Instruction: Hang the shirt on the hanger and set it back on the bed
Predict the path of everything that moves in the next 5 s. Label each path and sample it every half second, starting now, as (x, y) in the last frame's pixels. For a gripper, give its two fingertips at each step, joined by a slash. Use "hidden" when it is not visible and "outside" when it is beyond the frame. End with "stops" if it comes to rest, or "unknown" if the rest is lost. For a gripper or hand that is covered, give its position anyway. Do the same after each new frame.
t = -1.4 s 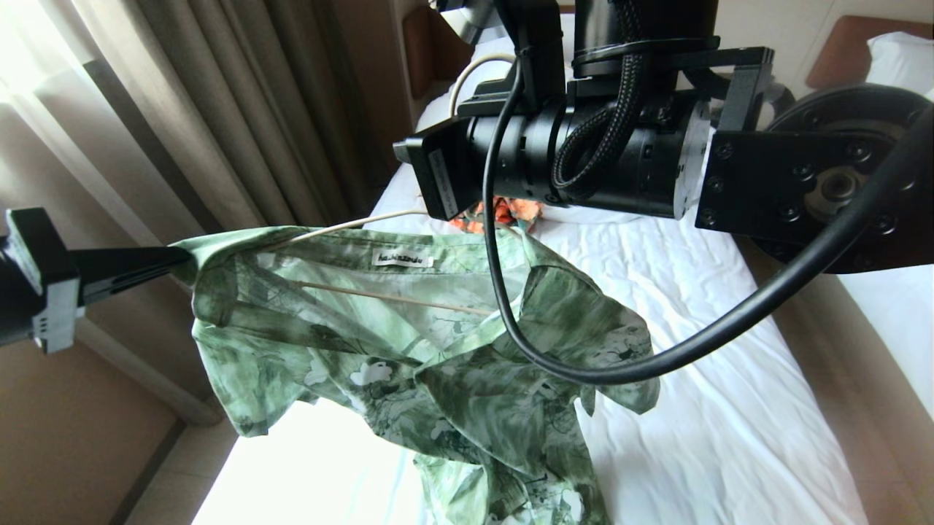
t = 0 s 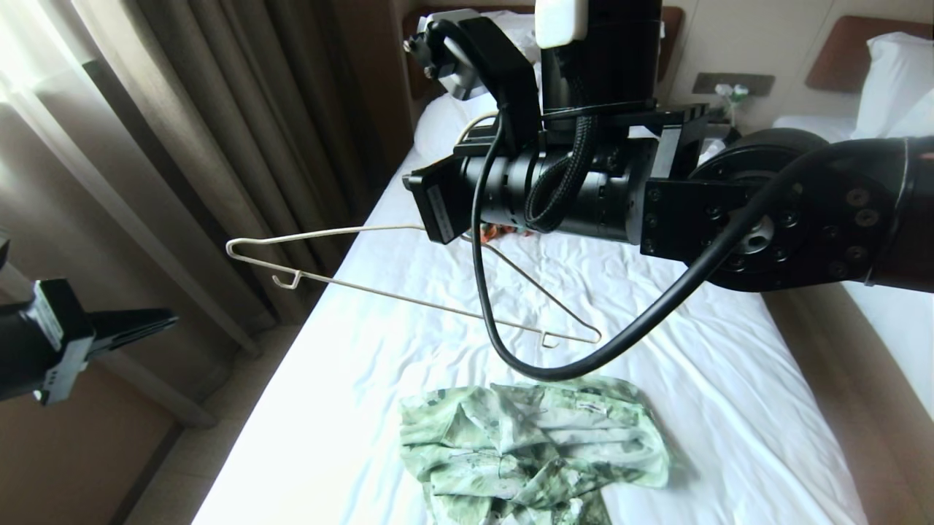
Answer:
cream wire hanger: (426, 262) (496, 346) (566, 429) (566, 432) (558, 416) (598, 422) (627, 436) (631, 451) stops
robot's left gripper: (175, 319)/(176, 318) (150, 371)/(151, 370) (145, 404)/(146, 403) (130, 421)/(130, 420) (119, 427)/(120, 426) (113, 441)/(114, 440) (113, 436)/(113, 436) (117, 415)/(117, 414) (125, 421)/(126, 420) (130, 440)/(130, 440) (9, 524)/outside
robot's right gripper: (406, 178)/(411, 175) (470, 260)/(474, 258) (526, 347)/(530, 345) (520, 382)/(538, 372) (533, 412)/(572, 388) (558, 423)/(609, 388) (581, 472)/(632, 425) (567, 483)/(607, 429) (576, 402)/(603, 385) (664, 329)/(666, 328) (872, 281)/(874, 281)

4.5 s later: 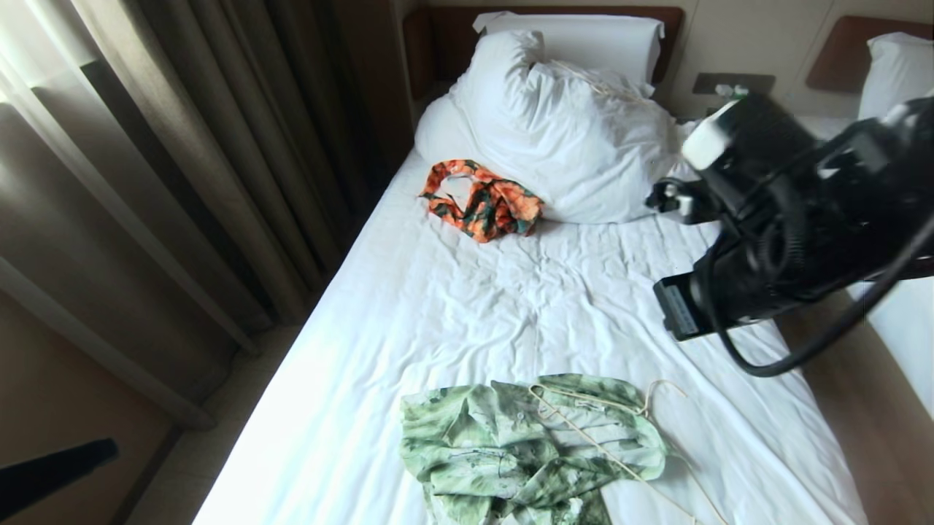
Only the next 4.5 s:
robot's left gripper: (124, 443)/(123, 443) outside outside outside outside outside stops
robot's right gripper: (673, 324)/(674, 324) (892, 280)/(893, 280) outside outside outside outside outside stops

